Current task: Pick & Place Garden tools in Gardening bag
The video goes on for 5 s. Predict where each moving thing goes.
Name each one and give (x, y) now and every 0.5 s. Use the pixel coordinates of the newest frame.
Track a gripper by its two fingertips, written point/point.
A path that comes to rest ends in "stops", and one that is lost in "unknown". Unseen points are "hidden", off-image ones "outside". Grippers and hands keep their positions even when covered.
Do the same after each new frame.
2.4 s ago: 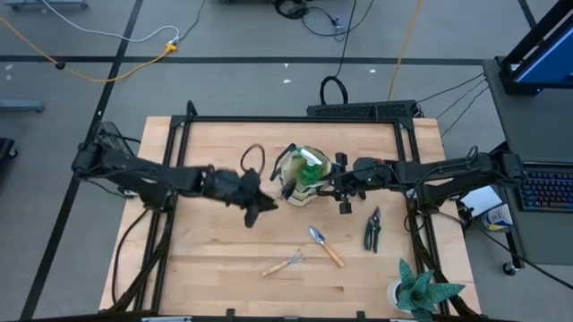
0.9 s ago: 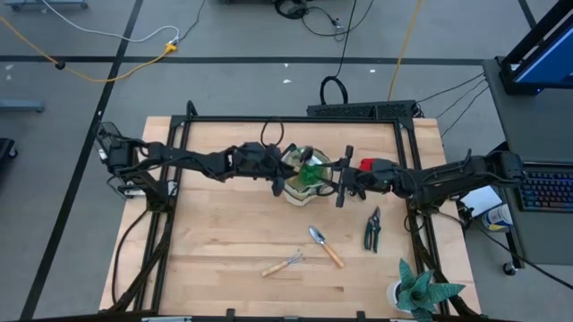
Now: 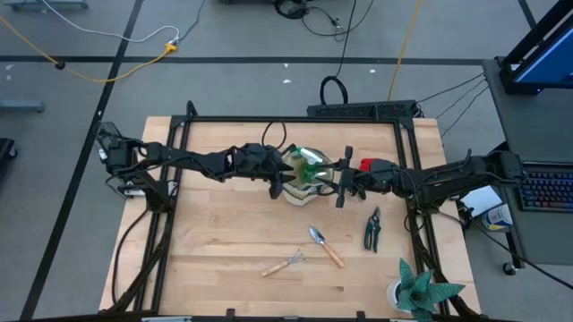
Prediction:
wooden-handled trowel: (326, 246) (326, 246) (326, 246) (326, 246) (326, 246) (326, 246) (326, 231) (327, 217) (325, 201) (316, 180) (317, 168)
robot's left gripper: (294, 169)/(296, 177) (294, 169)/(297, 177) (290, 173)/(290, 182) (288, 166)/(288, 175) (286, 167)/(287, 175) (286, 167)/(286, 176) (285, 168)/(286, 177) (284, 170)/(284, 178) (285, 172)/(284, 182) (290, 179)/(289, 189) (293, 180)/(293, 190)
robot's right gripper: (315, 176)/(317, 166) (315, 177)/(317, 167) (317, 202)/(315, 193) (314, 231)/(312, 222) (326, 254)/(326, 247) (326, 249)/(327, 241) (338, 241)/(337, 234) (330, 234)/(330, 231) (324, 196)/(323, 192) (312, 176)/(311, 173) (313, 166)/(312, 163)

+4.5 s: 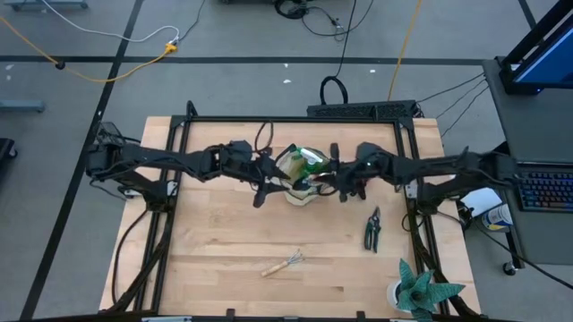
wooden-handled trowel: (316, 180) (317, 168) (316, 168) (315, 168) (314, 168) (311, 170) (302, 171) (300, 168) (298, 165) (298, 166) (298, 174)
robot's left gripper: (290, 179)/(289, 189) (293, 180)/(293, 190) (295, 180)/(295, 190) (295, 180)/(297, 187) (295, 173)/(296, 175) (294, 173)/(294, 173) (290, 173)/(290, 173) (281, 165)/(281, 165) (281, 165)/(281, 165) (283, 164)/(283, 164) (281, 172)/(281, 172)
robot's right gripper: (312, 176)/(311, 173) (313, 166)/(312, 163) (312, 170)/(311, 167) (311, 169)/(311, 166) (310, 167)/(310, 164) (310, 169)/(310, 165) (316, 164)/(316, 155) (331, 166)/(334, 156) (336, 171)/(338, 162) (335, 168)/(335, 167) (321, 182)/(321, 182)

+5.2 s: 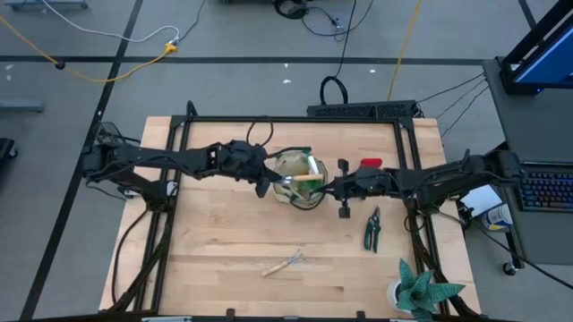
robot's left gripper: (281, 178)/(281, 178) (273, 179)/(273, 179) (266, 178)/(266, 178) (269, 181)/(269, 181) (285, 178)/(285, 178) (292, 178)/(292, 178) (288, 174)/(289, 181) (286, 183)/(285, 189) (285, 180)/(284, 185) (278, 185)/(277, 190) (270, 185)/(270, 185)

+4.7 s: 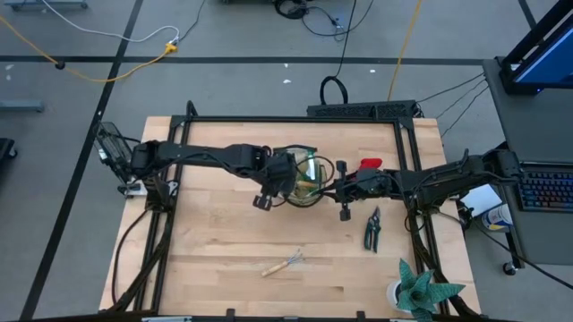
canvas gardening bag: (297, 176) (295, 176) (294, 179) (295, 183) (292, 182) (291, 176) (289, 177) (284, 179) stops
green spray bottle: (308, 173) (304, 171) (303, 173) (303, 177) (299, 174) (301, 172) (299, 174) (294, 176) stops
wooden-handled trowel: (295, 183) (289, 185) (289, 189) (290, 193) (286, 191) (287, 184) (286, 185) stops
robot's left gripper: (282, 184)/(280, 190) (270, 188)/(270, 188) (271, 185)/(271, 185) (268, 182)/(267, 183) (267, 189)/(267, 189) (267, 186)/(267, 187) (260, 183)/(259, 189) (253, 182)/(253, 188) (275, 234)/(274, 240) (281, 247)/(281, 252) (280, 268)/(281, 273)
robot's right gripper: (317, 191)/(317, 191) (317, 191)/(317, 191) (317, 194)/(317, 194) (317, 188)/(317, 188) (317, 192)/(317, 192) (316, 191)/(316, 191) (316, 193)/(315, 188) (313, 193)/(313, 182) (313, 199)/(312, 187) (312, 188)/(312, 176) (312, 188)/(313, 176)

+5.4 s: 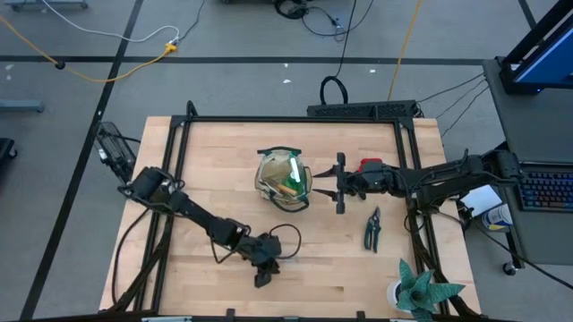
wooden-handled hand rake: (278, 261) (277, 260) (276, 260) (276, 260) (279, 255) (278, 250) (276, 248) (274, 246) (273, 245) (273, 245) (274, 230)
robot's left gripper: (278, 268)/(279, 273) (273, 255)/(273, 260) (270, 258)/(270, 263) (273, 258)/(273, 263) (278, 255)/(278, 260) (276, 243)/(276, 248) (273, 244)/(273, 250) (267, 247)/(267, 252) (267, 242)/(267, 250) (267, 240)/(267, 251) (271, 238)/(271, 242)

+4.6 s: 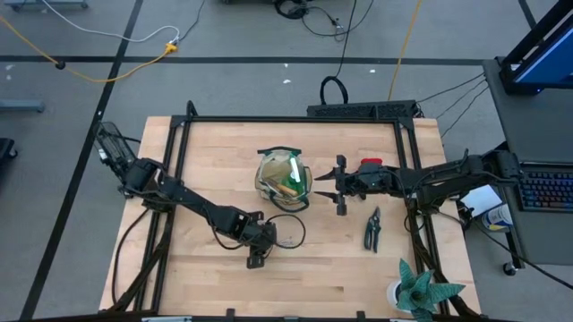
wooden-handled hand rake: (273, 245) (274, 226) (278, 208) (290, 194) (293, 193) (295, 192) (295, 192) (294, 193) (293, 194) stops
robot's left gripper: (267, 241)/(267, 249) (273, 237)/(273, 240) (280, 202)/(280, 206) (286, 185)/(285, 190) (283, 178)/(283, 179) (287, 181)/(287, 185) (290, 186)/(291, 194) (289, 189)/(290, 197) (287, 191)/(287, 199) stops

